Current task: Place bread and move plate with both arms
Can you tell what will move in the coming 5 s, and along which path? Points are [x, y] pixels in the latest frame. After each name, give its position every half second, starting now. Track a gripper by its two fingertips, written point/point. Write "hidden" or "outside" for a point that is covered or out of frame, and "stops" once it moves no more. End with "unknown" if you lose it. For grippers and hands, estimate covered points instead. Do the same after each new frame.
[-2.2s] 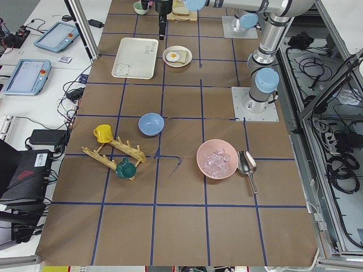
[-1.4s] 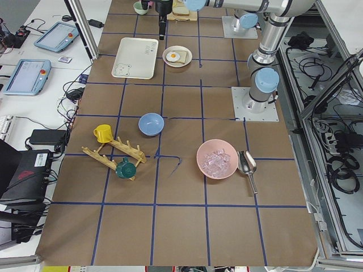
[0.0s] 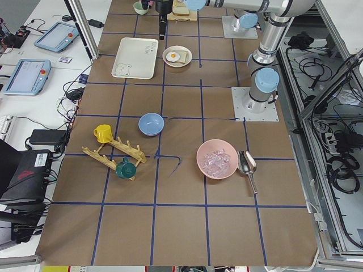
robot's right gripper: outside outside outside outside outside outside [178, 5]/outside [177, 12]/[181, 7] [175, 15]/[179, 9] [175, 16]/[178, 11] [175, 15]/[177, 12]

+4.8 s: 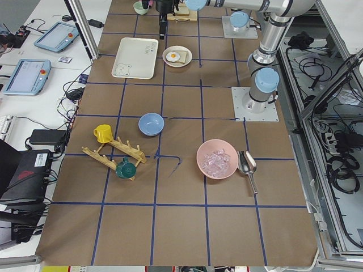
bread slice with brown crust: [181, 10] [182, 10] [182, 9] [181, 7] [181, 5] [182, 4] [182, 11] [185, 24] [185, 35] [182, 43] [180, 49]
robot's right gripper: [175, 16]/[178, 11] [176, 15]/[177, 13] [175, 12]/[176, 12] [175, 7]/[175, 7] [175, 2]/[175, 1] outside [177, 10]/[177, 10] [180, 24]/[180, 24] [178, 35]/[179, 35] [176, 41]/[176, 41] [172, 46]/[173, 46]

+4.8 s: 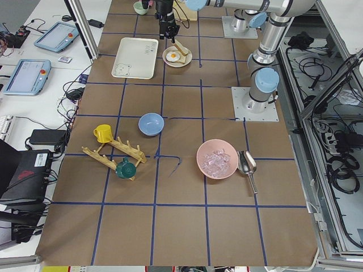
robot's left gripper: [162, 40]/[162, 28] [162, 40]/[162, 28] [162, 40]/[162, 28] [162, 41]/[163, 29] [166, 48]/[166, 36] [169, 56]/[170, 45] [170, 63]/[171, 53] [172, 65]/[172, 55] [174, 70]/[175, 60] [176, 73]/[176, 63] [176, 71]/[176, 67]
robot's right gripper: [174, 44]/[174, 44] [171, 48]/[172, 47] [165, 47]/[171, 44] [163, 31]/[172, 26] [168, 15]/[175, 9] [174, 3]/outside outside stops

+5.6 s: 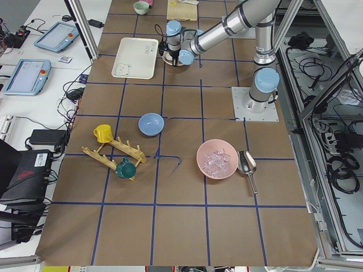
bread slice with brown crust: [179, 53] [174, 50] [167, 47] [155, 50] [142, 52] [138, 53] stops
round cream plate: [177, 56] [172, 52] [166, 49] [153, 52] [140, 54] [136, 55] stops
fried egg: [173, 56] [167, 53] [162, 49] hidden hidden hidden [132, 56] stops
robot's left gripper: [176, 67]/[176, 66] [173, 62]/[173, 62] [162, 58]/[162, 58] [146, 63]/[146, 62] [137, 67]/[137, 66] [136, 70]/[136, 65] [138, 65]/[138, 53] [152, 48]/[151, 35] [170, 37]/[169, 24] [168, 41]/[170, 30] [162, 40]/[165, 29]

